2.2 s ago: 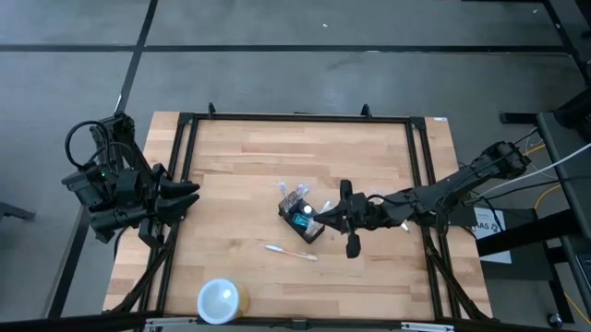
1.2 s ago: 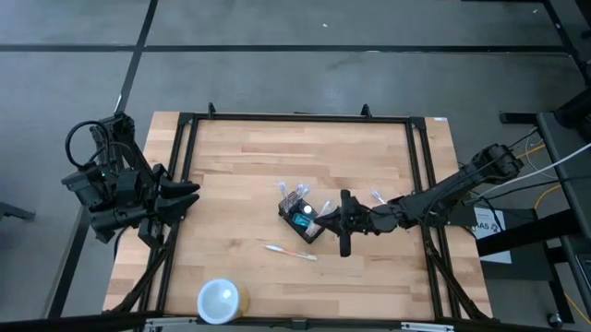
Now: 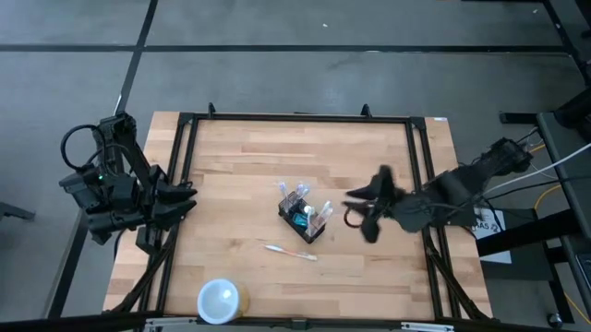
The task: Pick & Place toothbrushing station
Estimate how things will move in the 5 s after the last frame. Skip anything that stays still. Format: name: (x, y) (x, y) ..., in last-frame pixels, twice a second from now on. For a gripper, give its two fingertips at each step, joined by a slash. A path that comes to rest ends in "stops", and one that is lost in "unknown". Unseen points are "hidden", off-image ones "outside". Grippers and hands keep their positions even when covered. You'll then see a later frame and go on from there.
pink and white toothbrush: (392, 211) (392, 211) (392, 211) (390, 210) (384, 207) (366, 203) (339, 197) (301, 205) (285, 193) stops
robot's left gripper: (197, 193)/(197, 202) (202, 184)/(203, 193) (200, 176)/(201, 185) (202, 167)/(204, 175) (202, 167)/(204, 175) (201, 169)/(202, 178) (201, 170)/(202, 179) (196, 180)/(197, 189) (193, 185)/(193, 194) (193, 185)/(193, 194) (190, 189)/(189, 199)
robot's right gripper: (340, 203)/(344, 195) (385, 186)/(391, 181) (385, 195)/(389, 190) (376, 196)/(380, 191) (366, 195)/(369, 191) (348, 184)/(348, 183) (343, 170)/(343, 170) (309, 189)/(309, 189) (284, 177)/(284, 177) stops

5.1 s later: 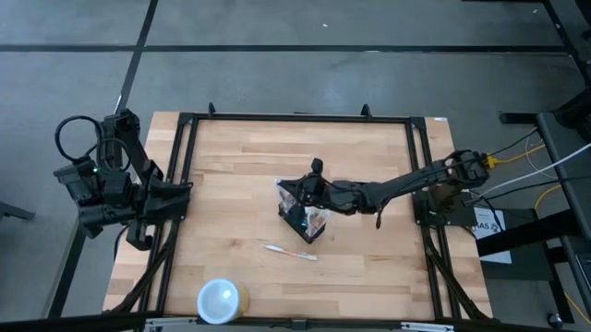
robot's left gripper: (190, 190)/(190, 199) (188, 193)/(187, 203) (189, 197)/(188, 207) (190, 196)/(188, 206) (200, 198)/(201, 207) (283, 215)/(283, 224) (286, 239)/(288, 246) (269, 239)/(271, 246) (268, 242)/(269, 249) (269, 244)/(270, 245) (271, 254)/(271, 254)
robot's right gripper: (279, 181)/(279, 181) (278, 190)/(280, 187) (286, 196)/(290, 188) (296, 191)/(300, 183) (319, 202)/(322, 193) (349, 199)/(349, 188) (378, 224)/(376, 212) (397, 234)/(393, 221) (402, 232)/(398, 219) (402, 230)/(397, 217) (399, 234)/(394, 221)

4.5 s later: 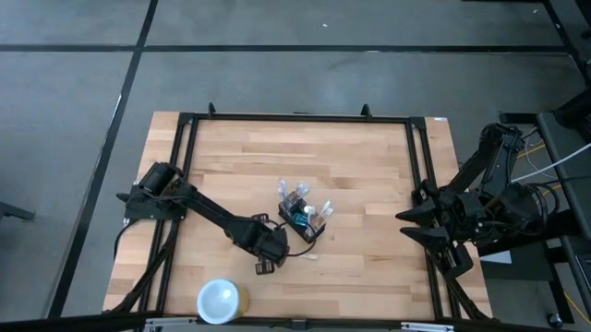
orange and white toothbrush: (292, 253) (294, 253) (298, 254) (298, 256) (298, 257) (303, 251) (313, 235) (322, 217) (324, 208) (321, 204) (322, 211)
robot's left gripper: (269, 245)/(269, 245) (272, 254)/(272, 254) (293, 245)/(293, 245) (275, 254)/(277, 265) (282, 250)/(284, 261) (283, 262)/(283, 262) (301, 238)/(301, 239) (311, 234)/(311, 235) (313, 224)/(313, 225) (309, 224)/(309, 225) (309, 227)/(309, 228)
robot's right gripper: (402, 230)/(397, 217) (397, 235)/(393, 222) (366, 235)/(365, 223) (368, 234)/(365, 223) (371, 240)/(367, 229) (372, 241)/(368, 230) (351, 237)/(349, 226) (336, 225)/(334, 214) (335, 223)/(333, 213) (336, 218)/(335, 208) (330, 211)/(329, 201)

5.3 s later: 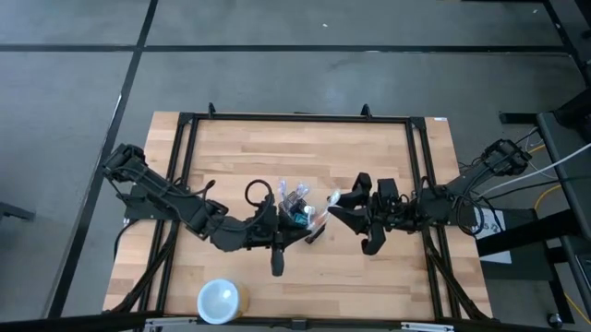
robot's left gripper: (311, 228)/(311, 230) (312, 224)/(312, 226) (272, 199)/(278, 208) (242, 183)/(249, 195) (243, 186)/(249, 198) (243, 191)/(248, 202) (241, 195)/(246, 206) (241, 198)/(245, 208) (241, 199)/(245, 209) (236, 201)/(241, 212) (211, 179)/(215, 189)
robot's right gripper: (329, 209)/(328, 199) (330, 203)/(330, 202) (330, 197)/(330, 196) (325, 211)/(325, 211) (321, 210)/(321, 209) (319, 211)/(320, 211) (325, 210)/(326, 210) (321, 216)/(321, 215) (316, 222)/(319, 218) (320, 234)/(325, 225) (354, 220)/(357, 210)

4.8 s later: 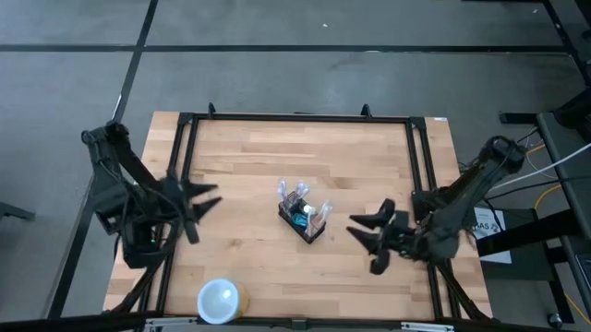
robot's left gripper: (220, 188)/(224, 199) (217, 183)/(222, 191) (218, 170)/(224, 176) (219, 173)/(223, 179) (218, 180)/(221, 184) (218, 189)/(219, 190) (246, 199)/(247, 200) (254, 185)/(254, 186) (245, 189)/(245, 190) (235, 190)/(235, 191) (236, 194)/(236, 195)
robot's right gripper: (346, 228)/(349, 217) (347, 220)/(348, 211) (343, 202)/(344, 193) (352, 196)/(354, 188) (350, 204)/(351, 195) (352, 216)/(350, 207) stops

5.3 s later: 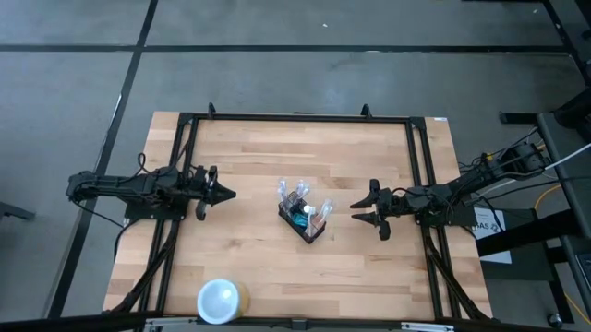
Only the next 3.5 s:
robot's right gripper: (352, 216)/(350, 207) (353, 220)/(351, 211) (361, 208)/(359, 198) (370, 193)/(369, 183) stops

